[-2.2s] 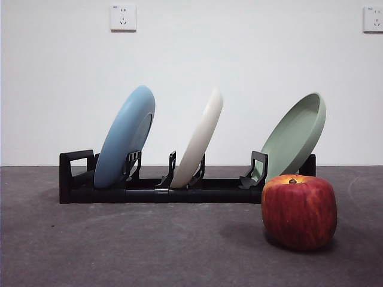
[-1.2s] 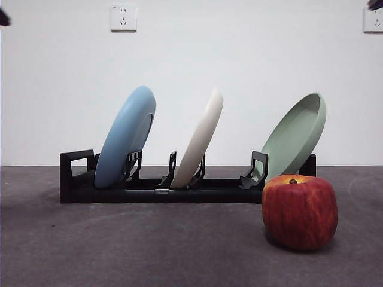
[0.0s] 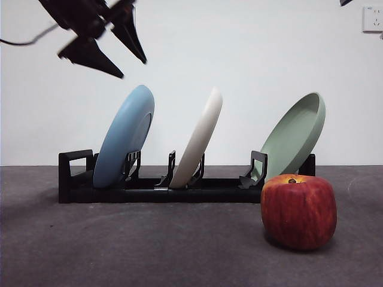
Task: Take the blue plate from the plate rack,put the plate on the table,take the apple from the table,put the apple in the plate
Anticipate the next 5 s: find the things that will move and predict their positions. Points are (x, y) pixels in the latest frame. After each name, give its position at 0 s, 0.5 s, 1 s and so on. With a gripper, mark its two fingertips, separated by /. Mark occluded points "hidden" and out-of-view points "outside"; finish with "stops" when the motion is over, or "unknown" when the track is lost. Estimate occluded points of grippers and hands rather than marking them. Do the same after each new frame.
blue plate: (124, 137) (123, 136) (119, 56) hidden hidden (105, 156) (136, 227) stops
red apple: (299, 212) (299, 212) (299, 212) (299, 212) (299, 212) (299, 212) (299, 212) (299, 212) (302, 212) (249, 145) (186, 142)
left gripper: (123, 77)/(146, 62) (139, 92)/(151, 90) (133, 16)/(144, 19) outside outside (149, 152)/(155, 155) (181, 168)/(206, 170) (180, 33)/(242, 25) outside outside outside
right gripper: (341, 5)/(381, 36) (341, 5)/(381, 36) (341, 5)/(381, 36) (341, 4)/(381, 36) (341, 4)/(381, 36) (341, 4)/(381, 36) (329, 10)/(368, 44) (287, 75)/(334, 100) (271, 193)/(327, 182) (220, 160)/(276, 148) (157, 156)/(212, 145)

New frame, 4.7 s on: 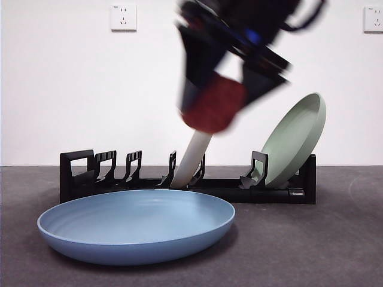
red apple: (213, 102) (169, 168) (150, 198) (143, 199) stops
left gripper: outside outside outside outside outside (63, 20)/(67, 15) (58, 43)/(62, 37) (42, 46)/(47, 40) outside outside outside
right gripper: (183, 112)/(239, 109) (141, 183)/(196, 168) (122, 216)/(177, 195) (116, 189)/(178, 186) (242, 5)/(247, 5) (295, 40)/(300, 44) (311, 50)/(318, 57) (309, 48)/(316, 55) stops

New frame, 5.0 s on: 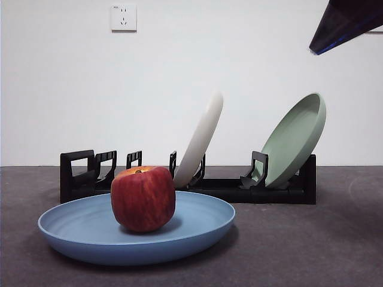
right gripper: (309, 48)/(316, 55) (332, 17)/(337, 23) outside outside outside outside outside outside outside outside outside

